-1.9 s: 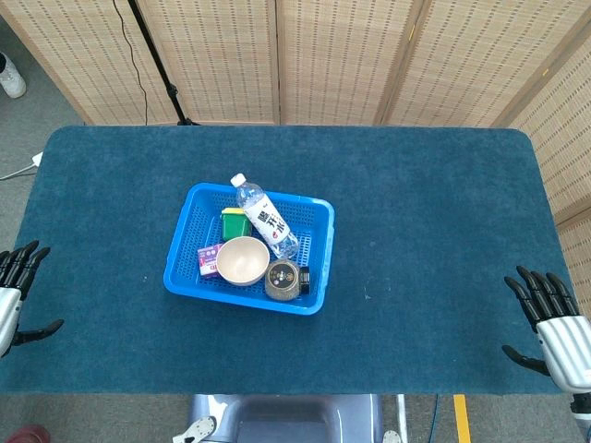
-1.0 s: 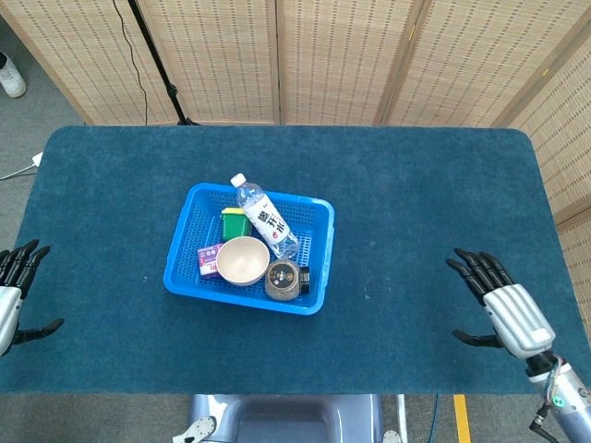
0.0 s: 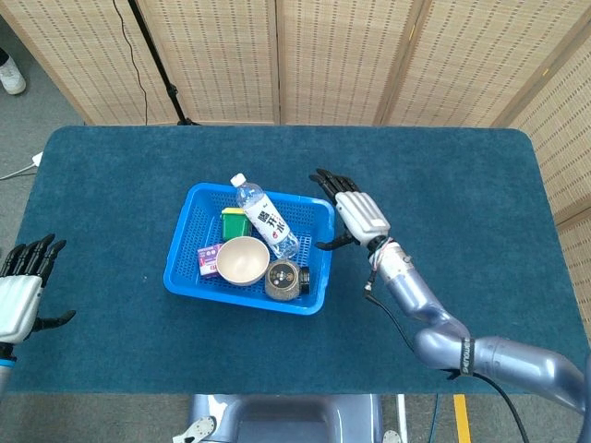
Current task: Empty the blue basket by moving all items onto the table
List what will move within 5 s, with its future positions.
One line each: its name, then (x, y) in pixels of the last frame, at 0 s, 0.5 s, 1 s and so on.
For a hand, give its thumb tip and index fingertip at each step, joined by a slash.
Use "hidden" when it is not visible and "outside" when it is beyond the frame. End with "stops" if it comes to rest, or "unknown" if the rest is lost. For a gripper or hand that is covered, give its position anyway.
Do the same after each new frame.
clear water bottle: (267, 220) (267, 220) (267, 220) (263, 220) (261, 200) (362, 152) (392, 179) (365, 197) (344, 205) stops
left robot hand: (75, 312)/(65, 241) (69, 307)/(56, 236) (68, 303)/(53, 233) (68, 302)/(54, 233) (74, 308)/(63, 238) (82, 314)/(76, 243) (86, 314)/(80, 245) (86, 314)/(81, 245) (87, 315)/(81, 245) (84, 315)/(78, 245) (82, 312)/(75, 242)
right robot hand: (316, 245)/(310, 176) (274, 232)/(272, 169) (245, 232)/(246, 172) (233, 216)/(240, 173) (231, 198)/(239, 153) (331, 147)/(348, 101) (365, 172)/(381, 132) (351, 202)/(355, 148) (324, 233)/(314, 162) (274, 288)/(247, 225) (261, 296)/(237, 257)

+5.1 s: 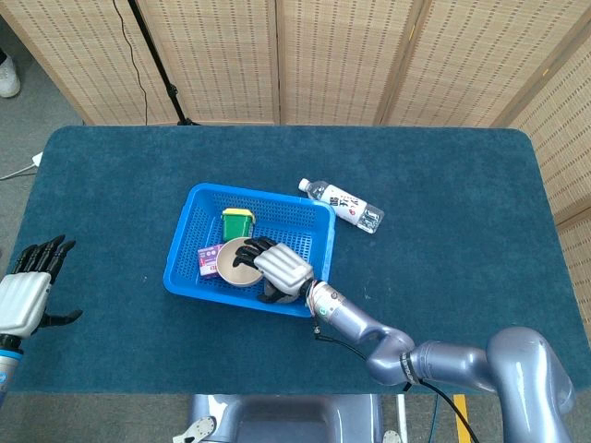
beige bowl: (243, 262) (245, 261) (253, 257) (306, 210) (393, 183) (407, 213) (379, 237) (385, 249) (380, 249) (387, 249) (387, 249)
left robot hand: (81, 311)/(75, 242) (80, 310)/(73, 241) (80, 311)/(74, 242) (85, 315)/(80, 246) (88, 317)/(85, 248) (89, 319)/(87, 249) (89, 319)/(86, 250) (87, 318)/(84, 248) stops
right robot hand: (259, 297)/(235, 264) (255, 294)/(244, 276) (248, 285)/(247, 272) (292, 239)/(296, 229) (375, 208)/(380, 193) (390, 235)/(385, 201) (348, 254)/(330, 195) (293, 283)/(265, 221) (274, 296)/(243, 241) (283, 300)/(249, 250) (282, 293)/(256, 252)

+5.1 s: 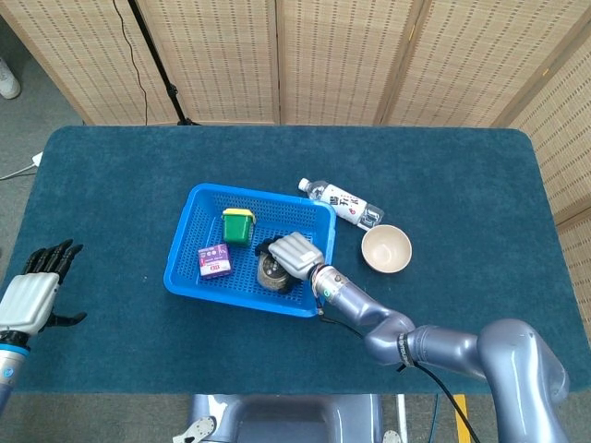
seed jar with black lid: (279, 271) (298, 231) (404, 243) (404, 292) (395, 306) stops
green mini bin with yellow lid: (238, 227) (238, 227) (238, 227) (238, 227) (238, 227) (238, 227) (238, 227) (238, 227) (240, 227) (241, 221) (223, 206)
left robot hand: (86, 314)/(82, 246) (88, 317)/(85, 248) (89, 323)/(88, 253) (89, 323)/(87, 254) (89, 321)/(87, 252) (131, 298)/(141, 229) (195, 273)/(222, 212) (214, 259)/(236, 201) (229, 254)/(250, 205) (234, 246)/(254, 201) (223, 228)/(235, 185)
right robot hand: (282, 292)/(257, 252) (296, 257)/(275, 206) (397, 269)/(383, 220) (403, 315)/(383, 269) (387, 313)/(365, 253) (420, 311)/(402, 245) (481, 317)/(491, 248) (492, 313)/(506, 246) stops

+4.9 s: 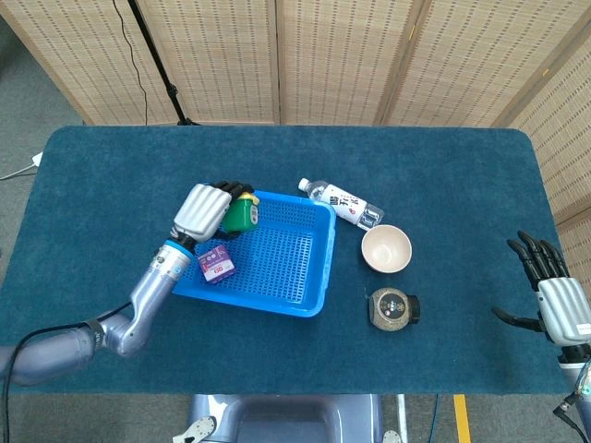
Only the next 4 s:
green mini bin with yellow lid: (240, 211) (155, 186) (153, 213) stops
small purple box: (216, 264) (216, 264) (216, 264) (224, 266) (225, 267) (225, 267) (238, 258) (207, 229) (147, 241)
left robot hand: (238, 234)/(253, 190) (160, 208)/(163, 163) (153, 232)/(162, 171) (210, 272)/(244, 216) (213, 284)/(255, 237) (212, 287)/(252, 247) (224, 277)/(256, 246) (200, 249)/(222, 213) (146, 260)/(160, 224)
right robot hand: (492, 309)/(508, 241) (488, 314)/(501, 246) (483, 315)/(493, 247) (487, 312)/(499, 245) (488, 310)/(501, 243) (487, 309)/(500, 242) (488, 309)/(501, 241) (483, 312)/(494, 244) (479, 319)/(490, 249)

